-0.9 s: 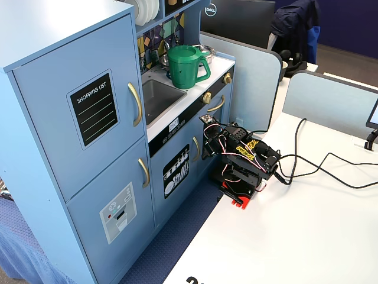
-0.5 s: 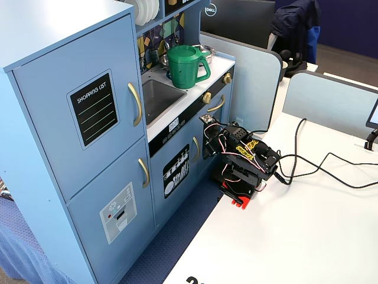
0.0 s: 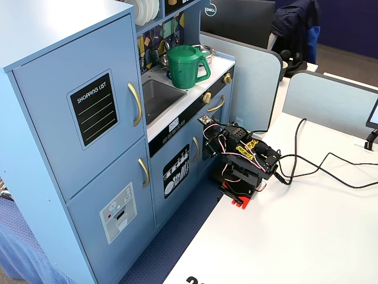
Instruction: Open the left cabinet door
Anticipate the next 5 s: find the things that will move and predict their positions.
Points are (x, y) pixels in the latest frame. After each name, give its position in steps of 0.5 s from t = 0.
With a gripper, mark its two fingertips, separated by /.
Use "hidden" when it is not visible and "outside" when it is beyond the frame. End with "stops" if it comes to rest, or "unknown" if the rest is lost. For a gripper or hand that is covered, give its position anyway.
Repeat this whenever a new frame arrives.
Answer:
blue cabinet door with shopping list: (88, 106) (88, 106) (88, 106) (88, 106) (88, 106) (88, 106) (88, 107) (90, 107) (100, 113) stops
black robot gripper: (205, 158)/(203, 160) (191, 134)/(190, 135) (175, 101)/(171, 108) (166, 100)/(163, 113) (156, 105)/(153, 117) (150, 109)/(146, 117) (140, 114)/(138, 123) (135, 113)/(135, 123) (146, 129)/(148, 141) (165, 118)/(167, 130) (161, 105)/(161, 116)

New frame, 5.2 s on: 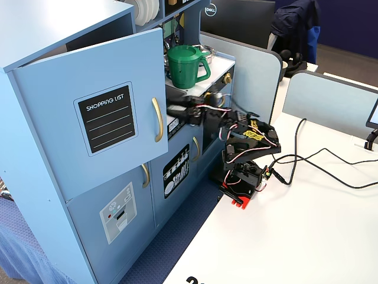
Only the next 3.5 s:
blue cabinet door with shopping list: (100, 114) (104, 117) (109, 124) (110, 128) stops
black robot gripper: (159, 101)/(158, 111) (155, 123)/(154, 133) (161, 144)/(164, 155) (166, 151)/(168, 160) (161, 105)/(159, 114) (182, 127)/(181, 132) (197, 145)/(196, 148) (201, 155)/(200, 157)

